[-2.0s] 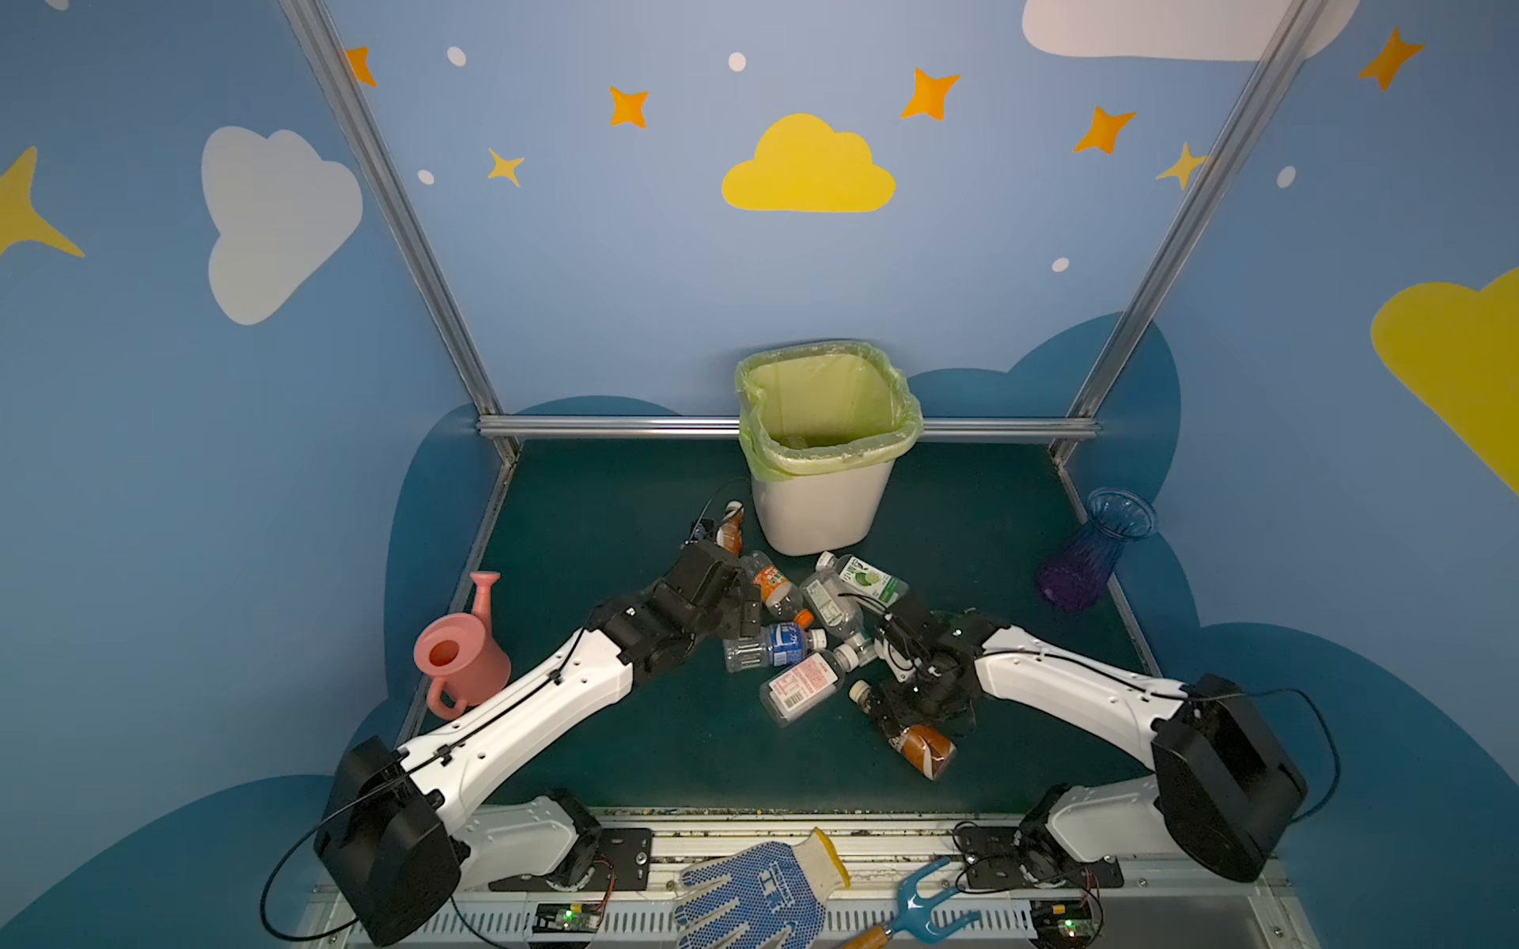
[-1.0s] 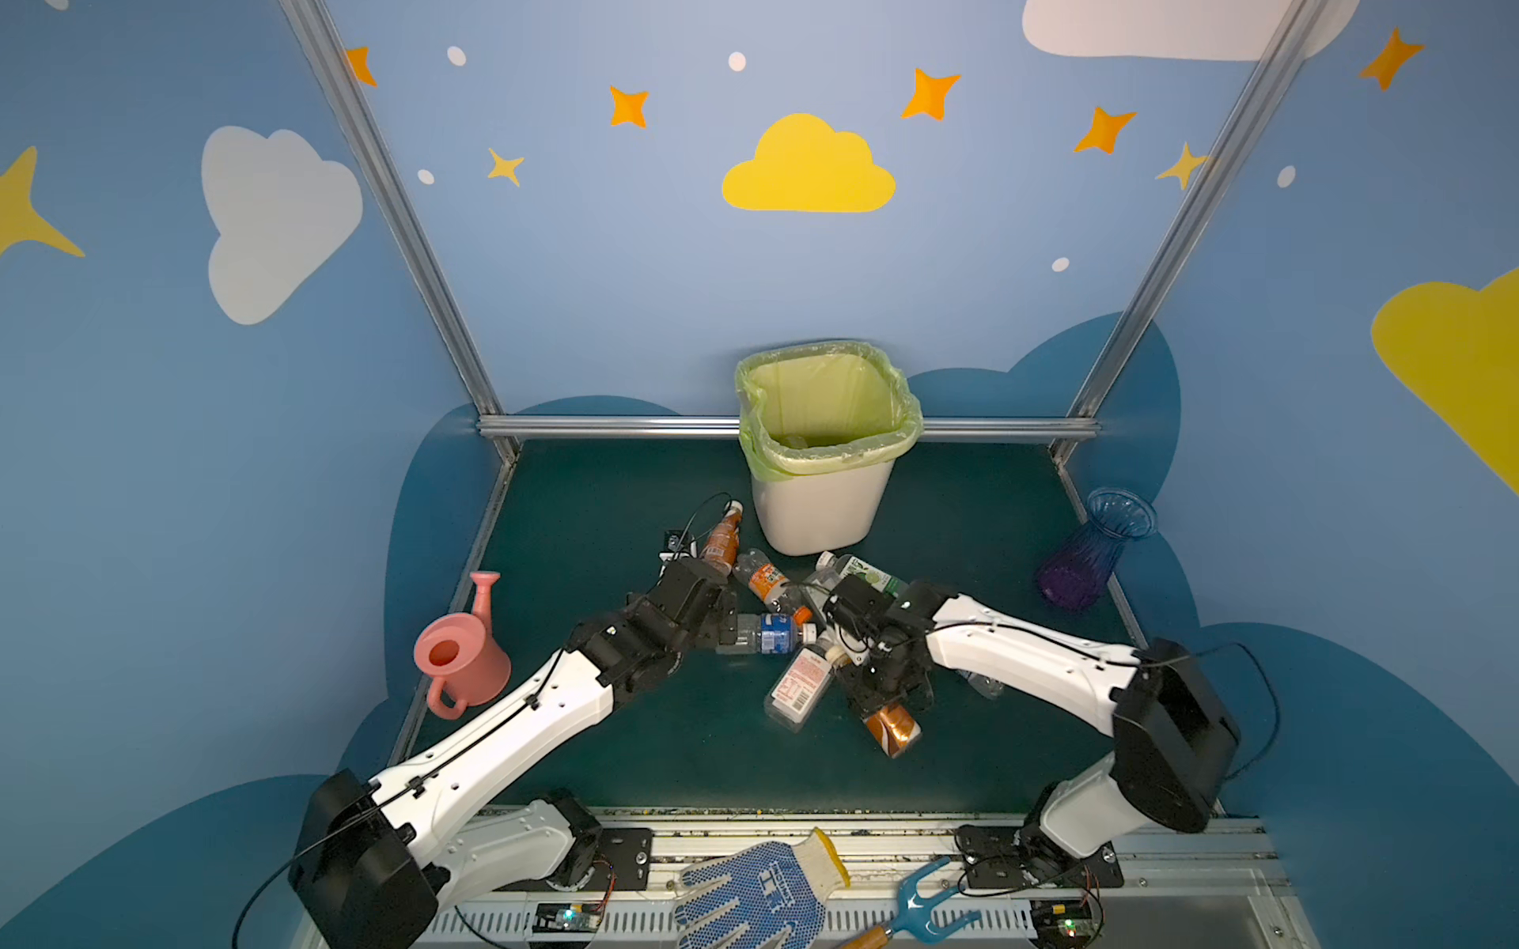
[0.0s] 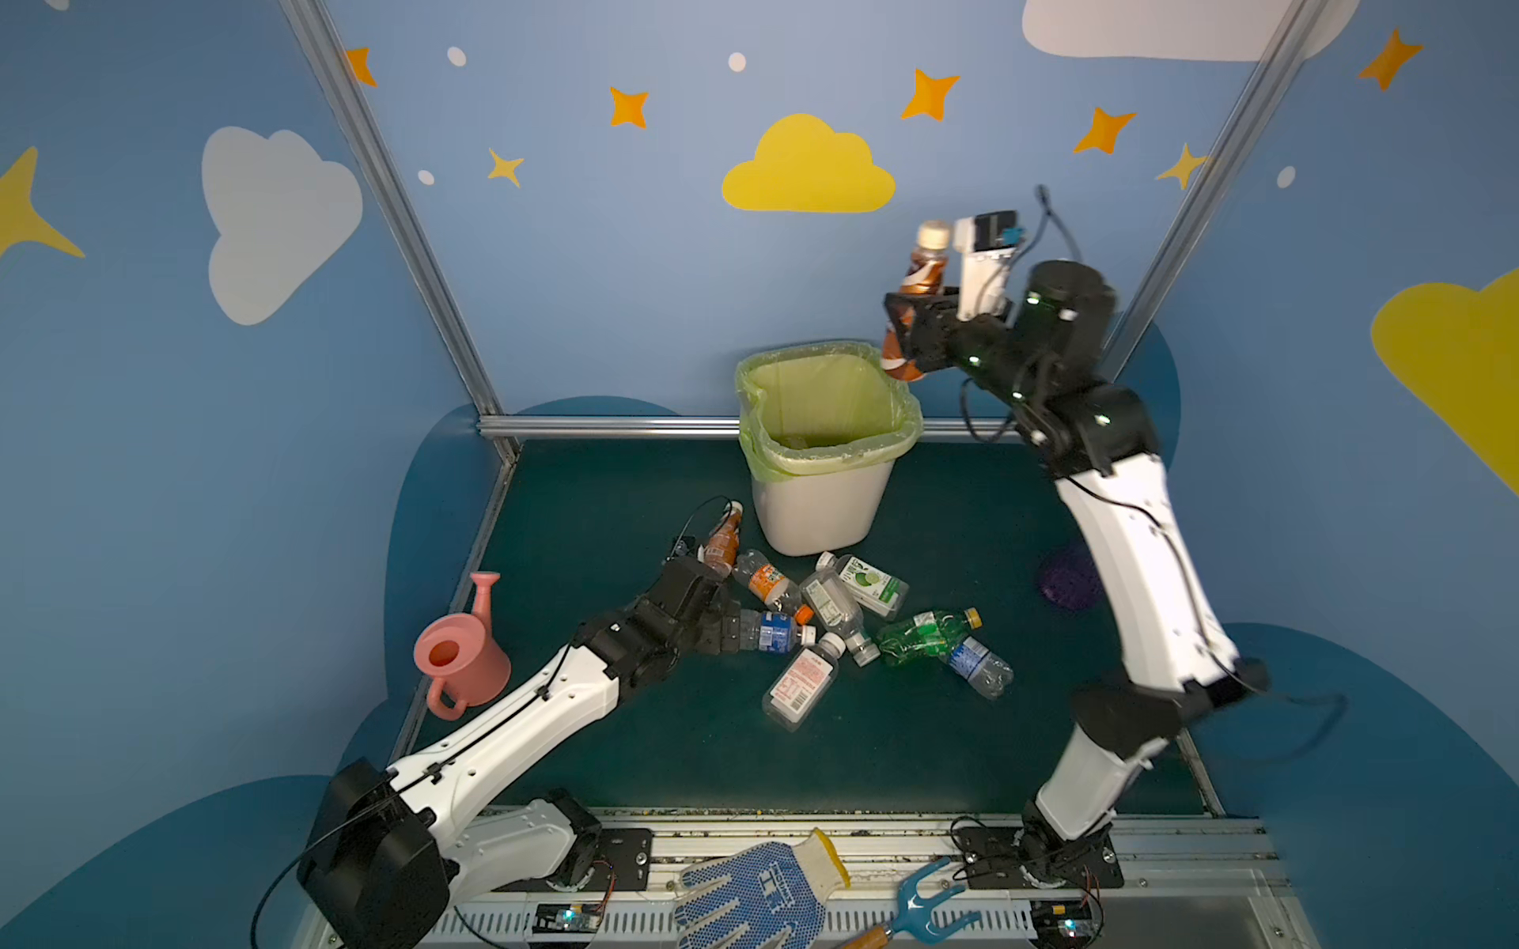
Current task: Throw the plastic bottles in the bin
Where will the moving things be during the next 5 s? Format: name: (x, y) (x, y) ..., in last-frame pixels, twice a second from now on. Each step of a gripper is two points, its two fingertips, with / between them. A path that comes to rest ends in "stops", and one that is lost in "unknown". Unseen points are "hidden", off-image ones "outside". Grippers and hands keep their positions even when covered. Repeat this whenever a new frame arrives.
brown tea bottle: (914, 304) (840, 437) hidden hidden hidden hidden hidden hidden hidden (840, 427) (840, 427)
clear bottle with red and white label: (802, 683) (802, 683) (802, 683) (802, 683) (802, 683) (803, 683) (806, 652) (766, 368) (821, 285) (812, 392) (809, 420)
left gripper: (731, 610)/(731, 652) (755, 622)/(748, 667) (831, 671)/(807, 716) (858, 672)/(832, 719) (847, 676)/(818, 716) (838, 678)/(809, 715) (832, 652)/(810, 682) (747, 411)/(790, 420) (806, 317)/(844, 313) (790, 269)/(832, 246) (766, 376)/(795, 357)
right gripper: (892, 332)/(890, 299) (919, 368)/(904, 311) (983, 503)/(990, 460) (1014, 601)/(1035, 563) (1016, 610)/(1035, 572) (1015, 612)/(1037, 574) (1011, 614)/(1032, 579) (1009, 607)/(1033, 574) (1016, 608)/(1037, 572) (1012, 615)/(1035, 581) (992, 631)/(1006, 599)

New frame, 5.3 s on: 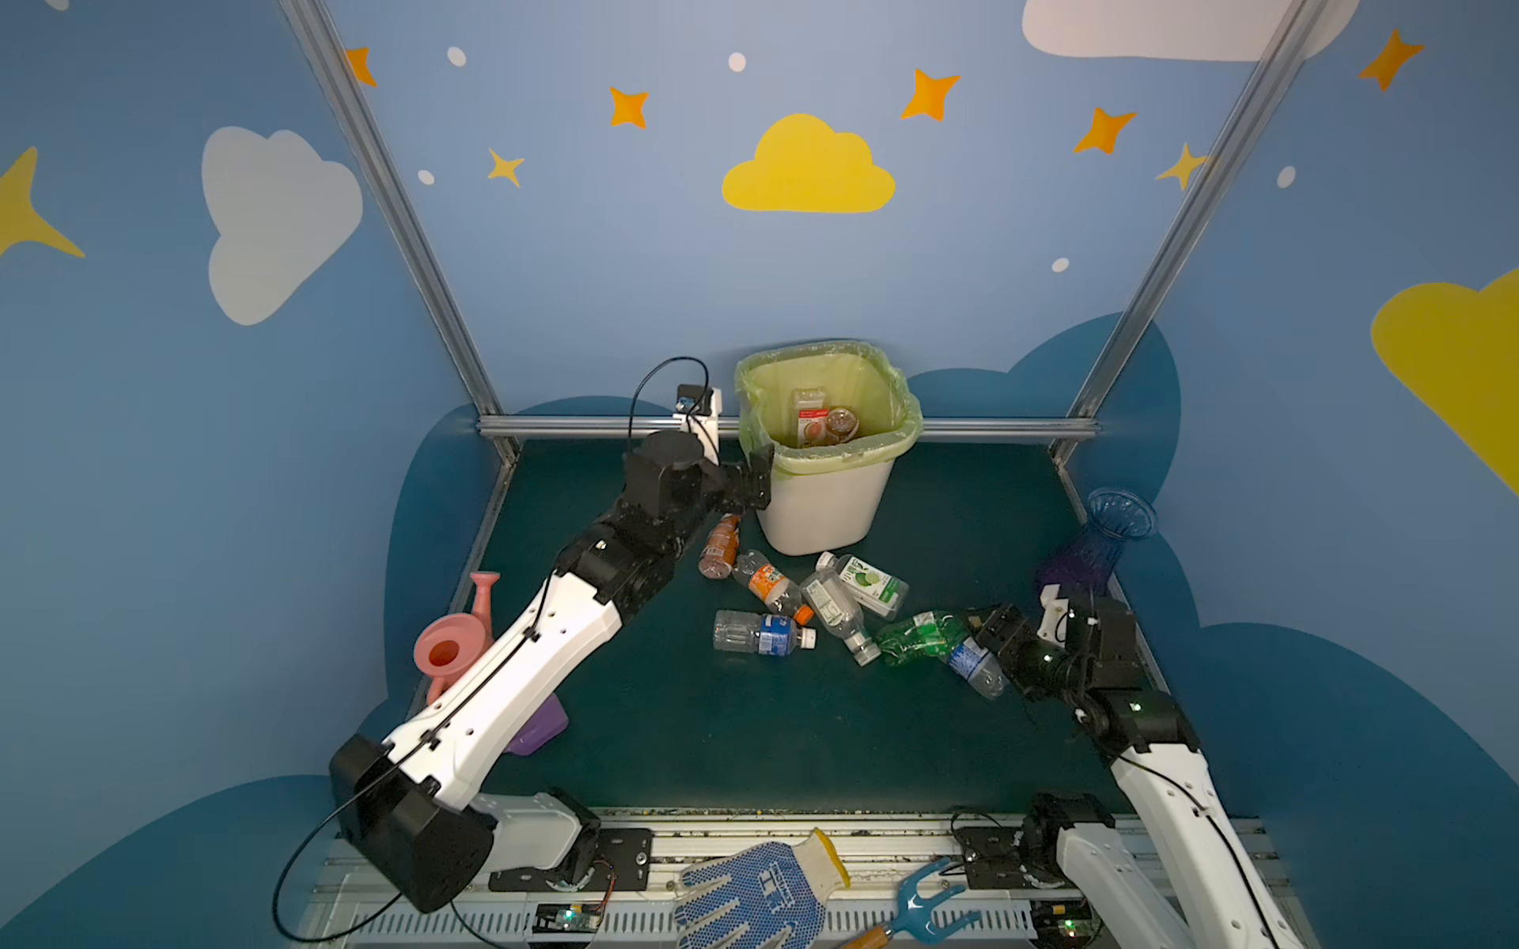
blue-label bottle with white cap: (762, 633) (762, 633) (762, 633) (762, 633) (761, 639) (759, 653) (754, 687) (752, 705) (752, 719) stops
left gripper: (752, 463)/(771, 451) (729, 506)/(745, 517) (722, 537)/(734, 573) (716, 544)/(728, 582) (712, 549)/(724, 587) (711, 553)/(721, 592) (717, 562)/(720, 605) (726, 591)/(729, 635) (712, 603)/(717, 644) (691, 614)/(701, 654) (680, 615)/(692, 655)
right gripper: (978, 641)/(985, 610) (947, 654)/(946, 623) (929, 657)/(929, 624) (920, 651)/(922, 618) (920, 651)/(924, 618) (919, 652)/(927, 619) (912, 651)/(923, 615) (904, 643)/(922, 615) (890, 633)/(927, 644) (888, 635)/(929, 651) (905, 615)/(936, 614)

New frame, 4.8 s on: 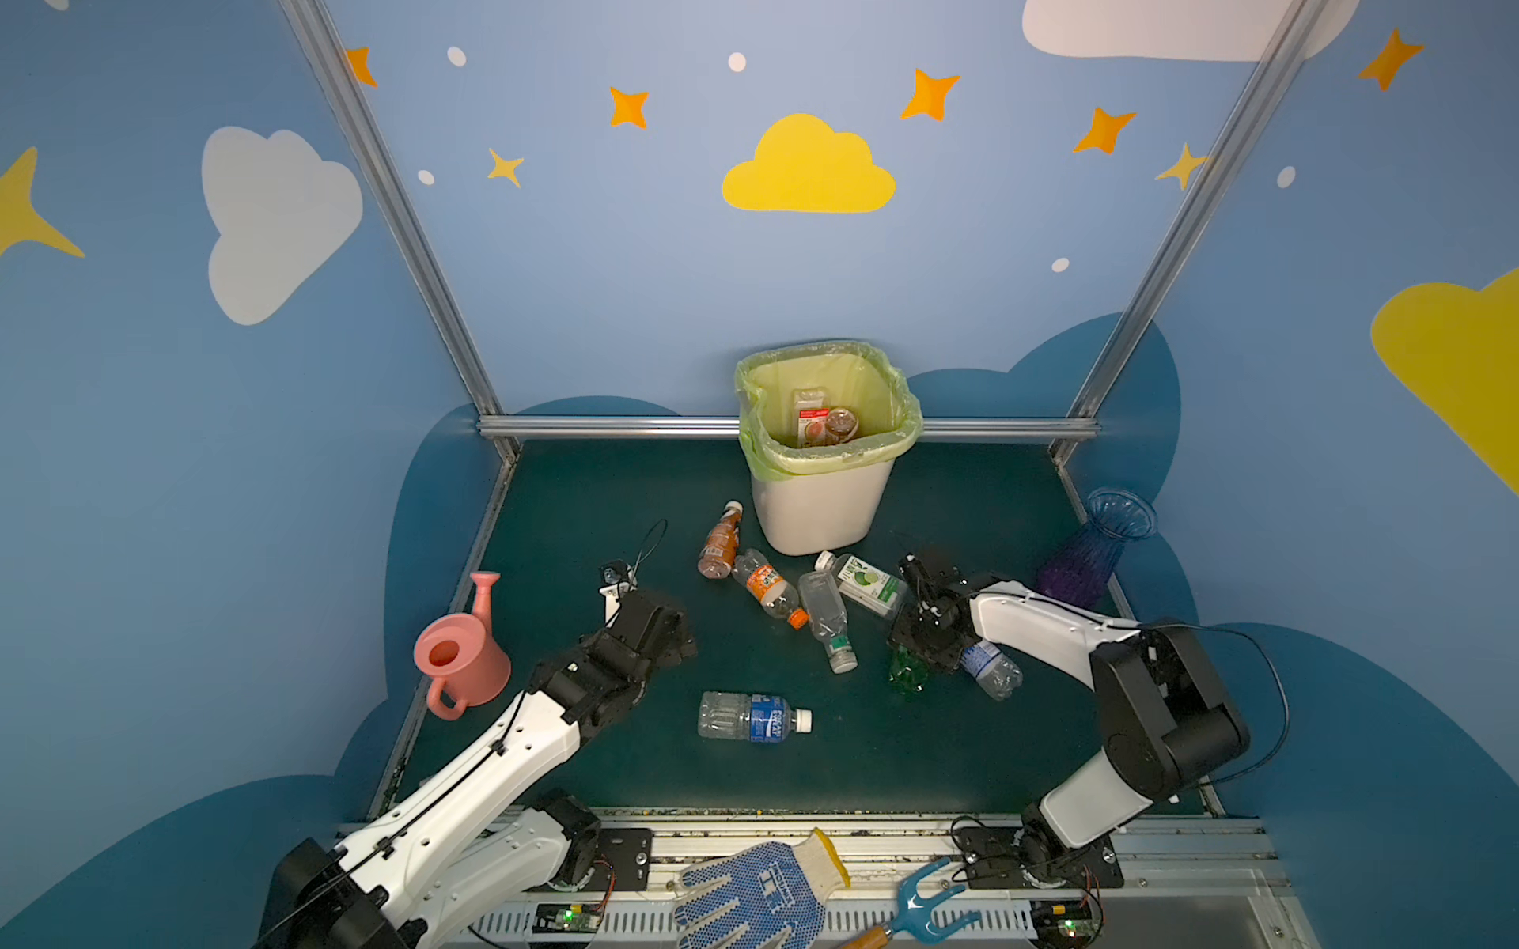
green soda bottle: (911, 652) (942, 553) (1070, 301) hidden hidden hidden hidden hidden hidden hidden hidden
blue-label bottle with white cap: (752, 716) (752, 719) (752, 719) (752, 719) (752, 719) (752, 719) (753, 719) (758, 726) (769, 622) (799, 516) (837, 435)
left gripper: (681, 617)/(693, 657) (679, 612)/(691, 650) (679, 605)/(691, 641) (684, 607)/(693, 648) (700, 619)/(706, 663) (772, 678)/(748, 716) (782, 707)/(760, 749) (771, 707)/(774, 746) (759, 620)/(782, 647) (787, 489)/(812, 505) (836, 357)/(856, 365)
right gripper: (895, 638)/(930, 652) (926, 569)/(947, 539) (1042, 372)/(1035, 304) (854, 403)/(847, 375) (1016, 402)/(1006, 322) (990, 555)/(1009, 518) (1028, 594)/(1054, 561) (1037, 604)/(1065, 573) (1035, 614)/(1062, 583) (1032, 619)/(1057, 589) (1030, 623)/(1054, 593)

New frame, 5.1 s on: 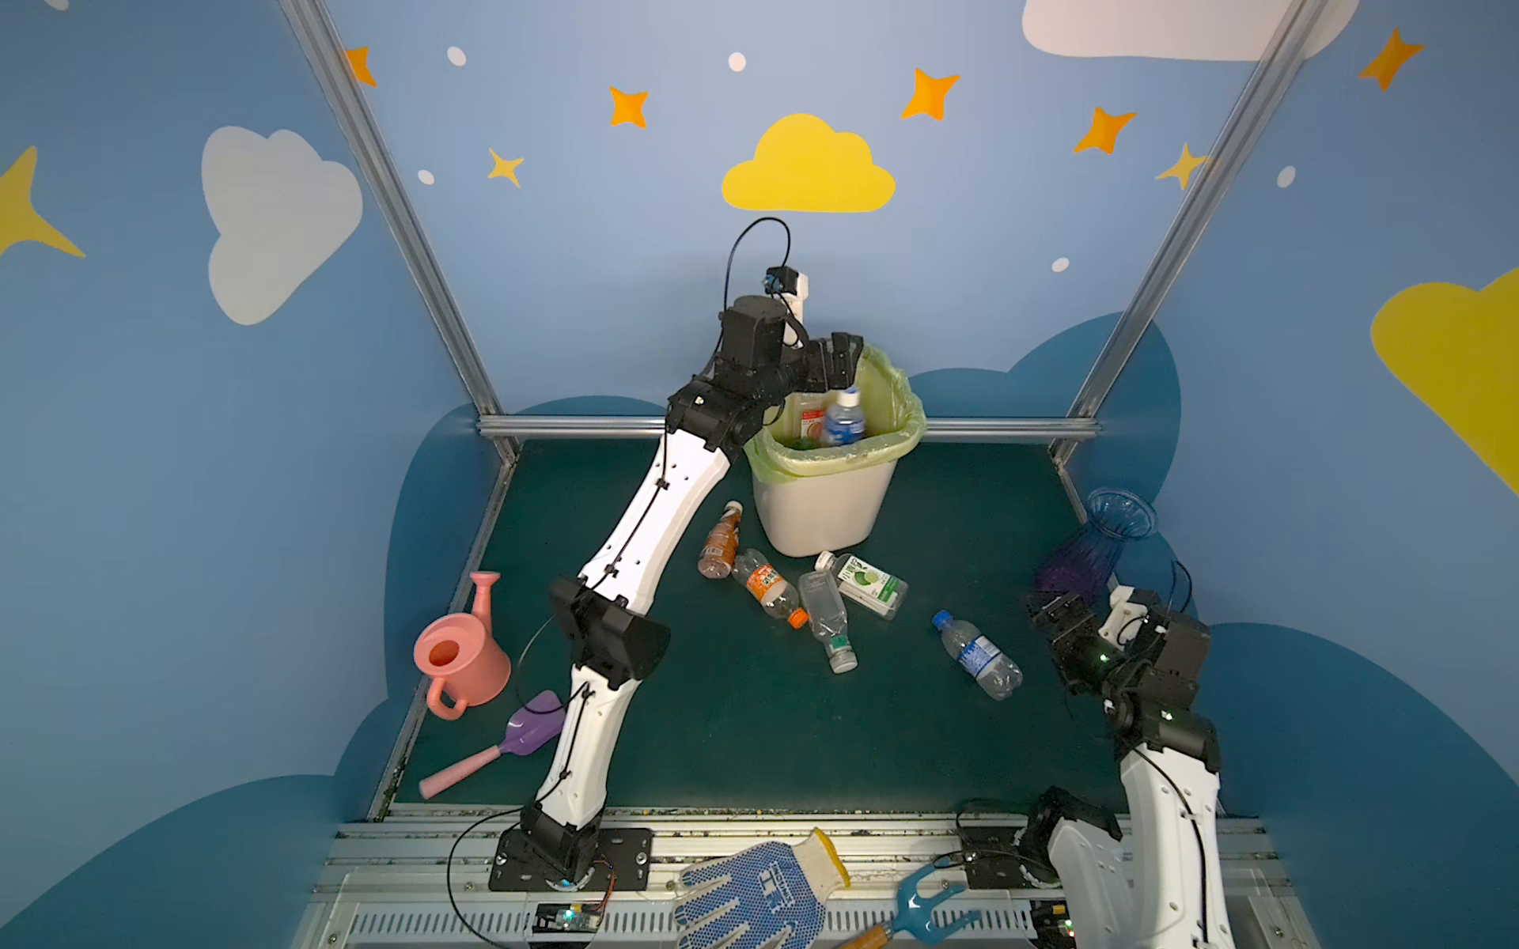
blue-label bottle with white cap: (843, 425) hidden hidden (793, 444) (793, 444) (793, 444) (793, 444) (793, 444) (793, 444) (793, 444) hidden
water bottle with blue cap: (978, 655) (978, 655) (976, 655) (981, 650) (983, 650) (980, 650) (976, 650) (985, 609) (1015, 422) (959, 308) (832, 415)
left gripper: (843, 339)/(862, 346) (767, 263)/(814, 242) (743, 458)/(762, 448) (708, 545)/(719, 585) (685, 576)/(699, 615) (680, 596)/(691, 636) (676, 603)/(686, 643) (673, 606)/(682, 646) (667, 610)/(677, 647) (671, 609)/(681, 645) (677, 604)/(689, 641)
right gripper: (1030, 624)/(1054, 593) (1028, 629)/(1051, 598) (992, 657)/(985, 622) (970, 643)/(971, 607) (965, 635)/(978, 598) (959, 633)/(985, 611) (950, 634)/(999, 641) (967, 607)/(1001, 602) (1002, 453)/(1004, 414) (981, 345)/(963, 289) (1006, 376)/(983, 297)

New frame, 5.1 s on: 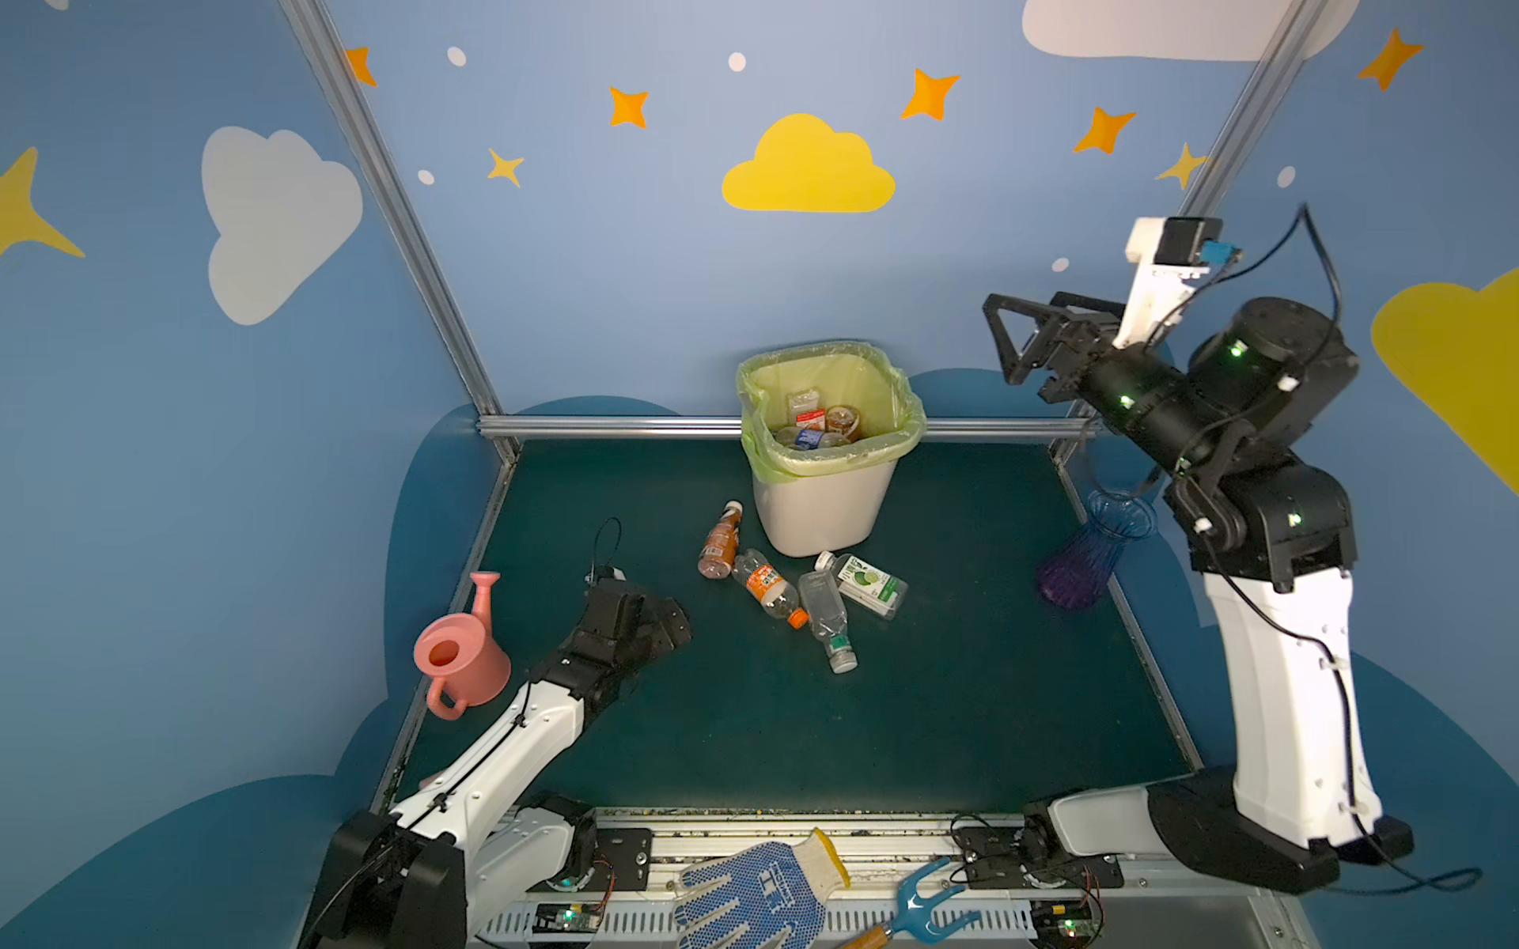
clear bottle with green neck band: (826, 619) (826, 619) (826, 619) (834, 623) (852, 642) (867, 664) (867, 644) (908, 556) (1080, 325) (991, 365) (903, 405)
left gripper: (679, 603)/(691, 641) (686, 603)/(695, 645) (676, 610)/(688, 643) (669, 618)/(680, 651) (665, 625)/(674, 657) (664, 628)/(674, 659) (661, 632)/(673, 663) (662, 631)/(674, 661) (672, 617)/(684, 645) (690, 581)/(700, 615) (708, 546)/(716, 585)
right gripper: (1011, 382)/(987, 299) (923, 553)/(923, 512) (824, 624)/(833, 586) (819, 616)/(847, 603) (831, 631)/(871, 633) (842, 654)/(886, 653) (842, 634)/(885, 630) (883, 563)/(919, 545) (1047, 389)/(1049, 304) (1018, 451)/(1025, 384) (990, 513)/(1002, 464)

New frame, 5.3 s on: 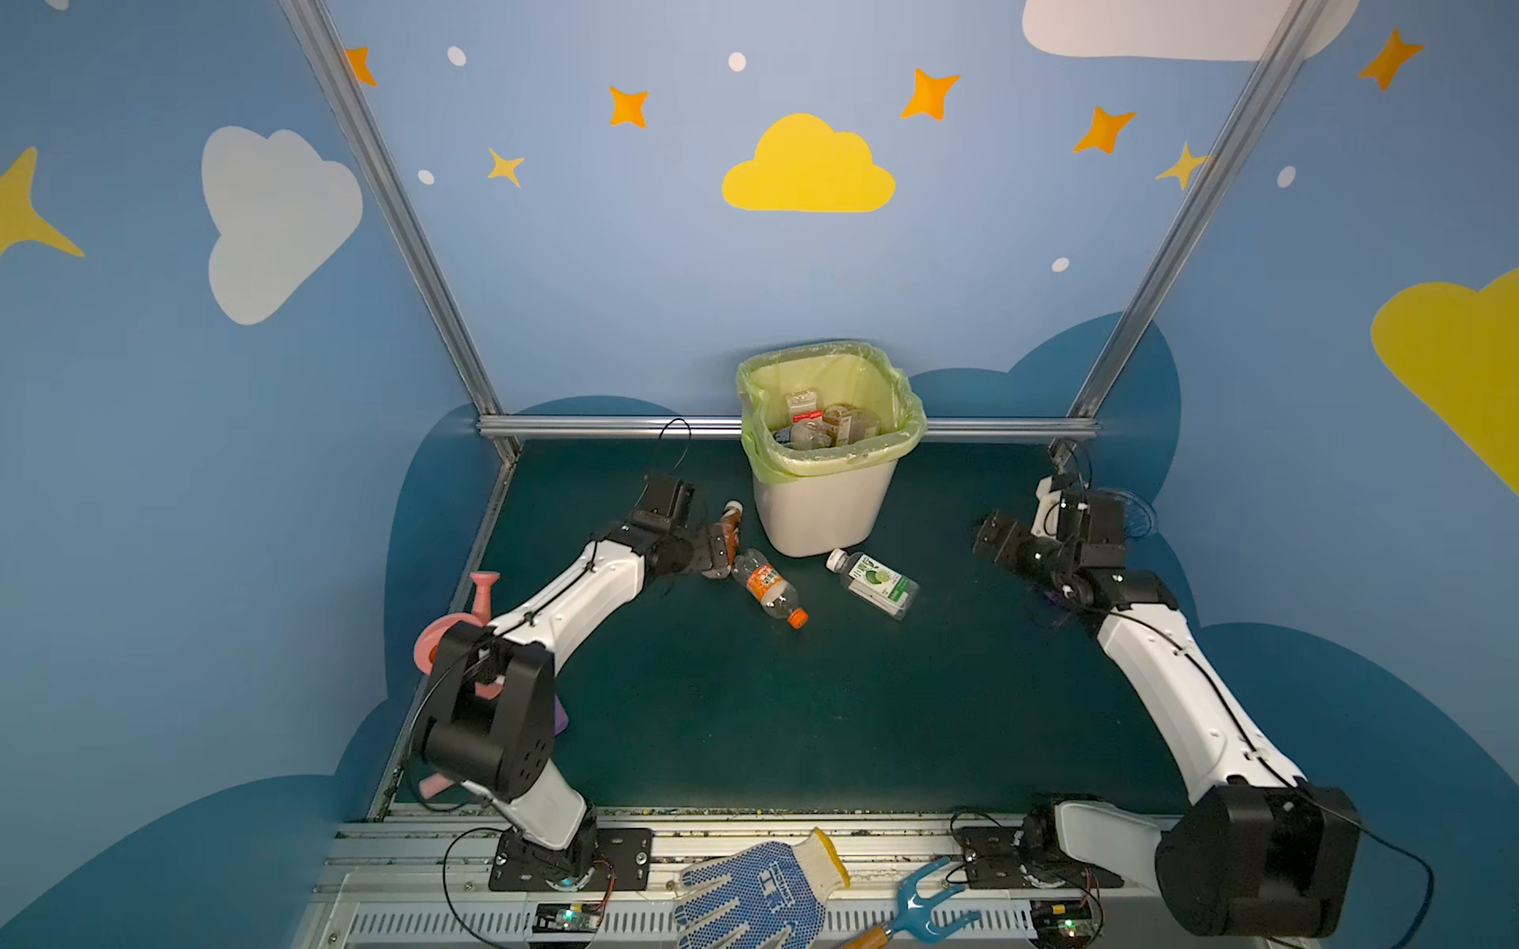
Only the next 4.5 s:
brown coffee bottle: (722, 541) (722, 541) (712, 539) (710, 534) (666, 444) (678, 335) (862, 406) stops
left gripper: (719, 524)/(726, 567) (710, 534)/(738, 543) (698, 534)/(729, 546) (693, 534)/(729, 541) (657, 458)/(696, 458) (665, 344)/(702, 345) (809, 349)/(831, 370) (741, 361)/(774, 358) (676, 517)/(688, 555) (648, 565)/(665, 600)
right gripper: (973, 550)/(987, 512) (973, 619)/(992, 586) (980, 619)/(999, 586) (983, 619)/(1002, 586) (982, 618)/(1001, 585) (982, 617)/(1001, 584) (987, 617)/(1006, 584) (976, 612)/(997, 581) (904, 595)/(914, 560) (888, 607)/(873, 572)

